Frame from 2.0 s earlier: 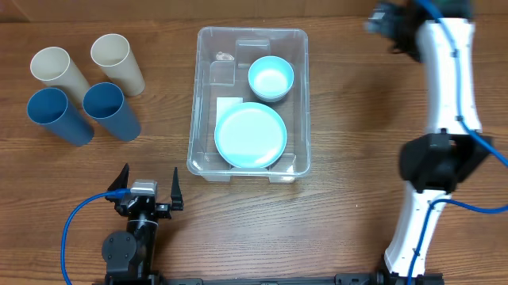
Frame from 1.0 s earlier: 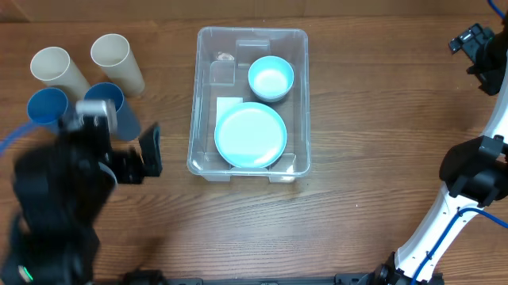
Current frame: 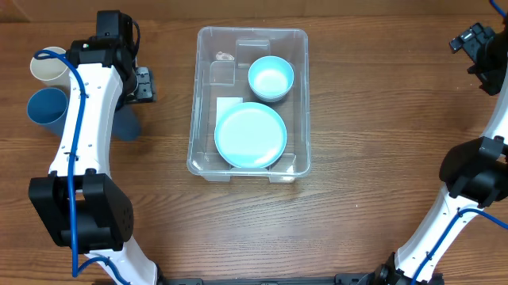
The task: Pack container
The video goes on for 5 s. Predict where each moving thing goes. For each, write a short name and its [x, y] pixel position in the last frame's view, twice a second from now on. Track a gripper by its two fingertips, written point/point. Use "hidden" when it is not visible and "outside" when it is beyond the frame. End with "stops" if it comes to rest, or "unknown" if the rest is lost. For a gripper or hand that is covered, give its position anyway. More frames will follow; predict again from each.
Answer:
blue cup: [112, 112] [106, 115] [98, 119] hidden hidden hidden hidden [221, 51] stops
blue cup: [60, 116] [53, 117] [47, 117] [51, 117] [52, 117] [52, 117] [52, 117] [52, 117] hidden [55, 118] [63, 122]
robot's left gripper: [118, 98]/[144, 95] [117, 99]/[127, 98] [127, 105]/[127, 105] [155, 36]/[156, 36] [235, 44]/[235, 44] [236, 49]/[236, 49] [221, 31]/[249, 37] [157, 34]/[210, 39] [40, 102]/[88, 78] [32, 102]/[71, 80] [78, 112]/[80, 111]

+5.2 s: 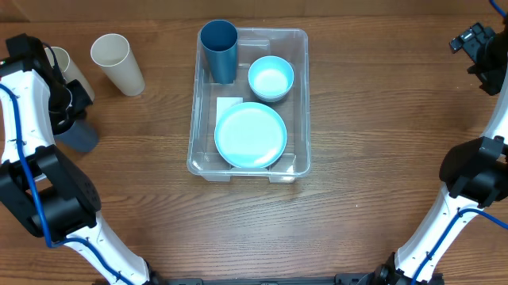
blue cup: [66, 123] [146, 37] [210, 28] [219, 38] [220, 42] [220, 42] [220, 42] [220, 42] [220, 42] hidden hidden
beige cup: [118, 64] hidden [118, 64] [118, 64] [118, 64] [118, 64] [118, 64] [107, 57] [168, 59] [217, 71] [220, 79]
robot's left gripper: [84, 117]/[85, 117] [154, 43]/[154, 43] [218, 27]/[218, 27] [219, 30]/[231, 32] [207, 7]/[240, 11] [90, 24]/[137, 13] [123, 49]/[149, 44] [130, 50]/[130, 50] [197, 30]/[197, 30] [227, 64]/[227, 64] [219, 71]/[240, 77]

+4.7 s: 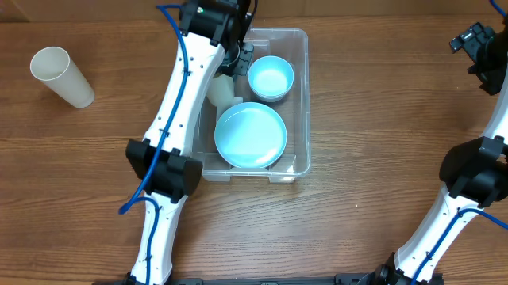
beige cup: [62, 77] hidden hidden [62, 77] [65, 77] [108, 66] [219, 31] [219, 57] [219, 72] stops
robot's left gripper: [230, 68]/[230, 68] [218, 58]/[243, 65] [76, 19]/[122, 12] [48, 71]/[84, 51] [79, 65]/[80, 65] [89, 32]/[89, 32] [235, 35]/[235, 35] [227, 49]/[227, 49] [214, 36]/[238, 44] [123, 24]/[194, 30] [26, 117]/[114, 129]

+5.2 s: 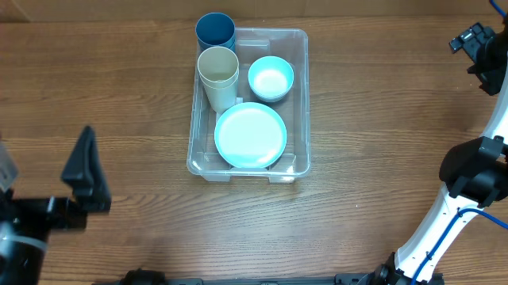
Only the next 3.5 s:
robot's left gripper: [0, 123]/[88, 120] [113, 148]/[162, 151] [129, 168]/[170, 166] stops
robot's right gripper: [452, 56]/[483, 86] [452, 56]/[483, 86] [452, 56]/[483, 86] [434, 47]/[466, 75] outside/[434, 25] [353, 135]/[396, 130] [349, 154]/[389, 149] [348, 159]/[389, 156]

